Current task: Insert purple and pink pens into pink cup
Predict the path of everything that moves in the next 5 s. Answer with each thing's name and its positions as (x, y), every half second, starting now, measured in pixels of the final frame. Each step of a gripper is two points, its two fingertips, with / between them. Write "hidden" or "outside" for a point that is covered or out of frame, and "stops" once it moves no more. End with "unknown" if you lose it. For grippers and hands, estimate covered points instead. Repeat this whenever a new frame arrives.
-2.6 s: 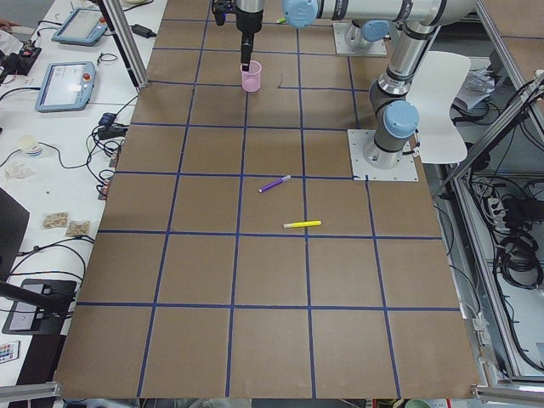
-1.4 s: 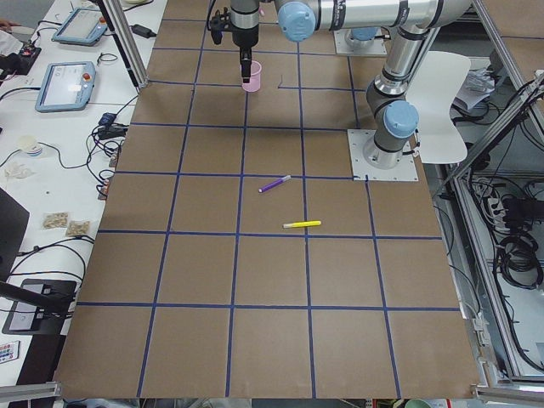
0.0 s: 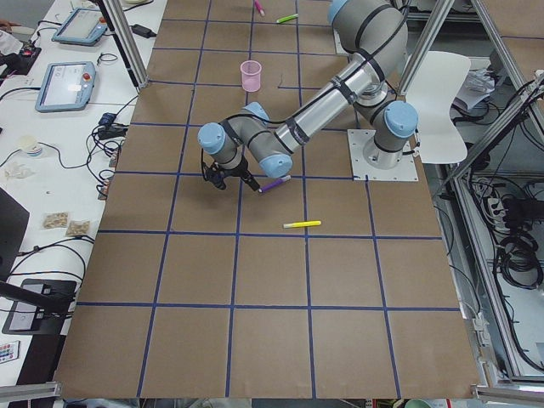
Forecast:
purple pen: (275, 184) (275, 184) (275, 184) (275, 184) (274, 183) (274, 183) (273, 182) (269, 177) (265, 170) (261, 164) (257, 157)
pink pen: (258, 7) (258, 7) (258, 7) (258, 7) (257, 6) (252, 4) (246, 1) (243, 9) (241, 27) (243, 42) (246, 50)
right gripper (near arm): (258, 190)/(252, 184) (265, 193)/(260, 186) (267, 194)/(262, 187) (268, 194)/(264, 188) (269, 194)/(265, 189) (266, 193)/(263, 188) (263, 192)/(261, 188) (259, 187)/(257, 183) (256, 179)/(253, 175) (252, 170)/(250, 166) (248, 162)/(247, 158)
left gripper (far arm): outside outside outside outside (254, 4)/(259, 3) outside outside outside (241, 24)/(246, 24) (243, 31)/(248, 31) (247, 38)/(252, 38)

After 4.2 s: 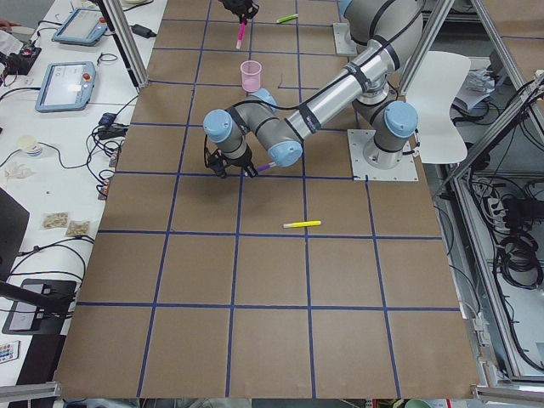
purple pen: (264, 167) (259, 161) (255, 154) (252, 147) (242, 118) (231, 81) (230, 64) (238, 65) (246, 66) stops
pink pen: (241, 35) (245, 49) hidden hidden hidden (252, 71) stops
right gripper (near arm): (254, 175)/(252, 171) (250, 167)/(248, 162) (247, 159)/(246, 154) (244, 152)/(244, 147) (235, 121)/(236, 116) (224, 81)/(226, 77) (223, 63)/(226, 59) (231, 62)/(235, 59) (239, 62)/(242, 59) stops
left gripper (far arm): (241, 24)/(246, 24) (245, 38)/(250, 38) (248, 37)/(253, 37) (250, 34)/(256, 34) outside outside outside outside outside outside outside

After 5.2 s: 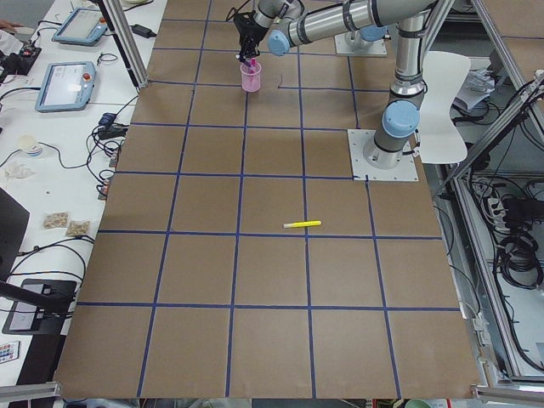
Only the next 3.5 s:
right gripper (near arm): (242, 62)/(246, 59) (244, 63)/(249, 59) (245, 65)/(252, 59) (246, 66)/(256, 59) (241, 75)/(247, 69) (243, 76)/(247, 70) (250, 71)/(252, 65) (256, 68)/(257, 62)

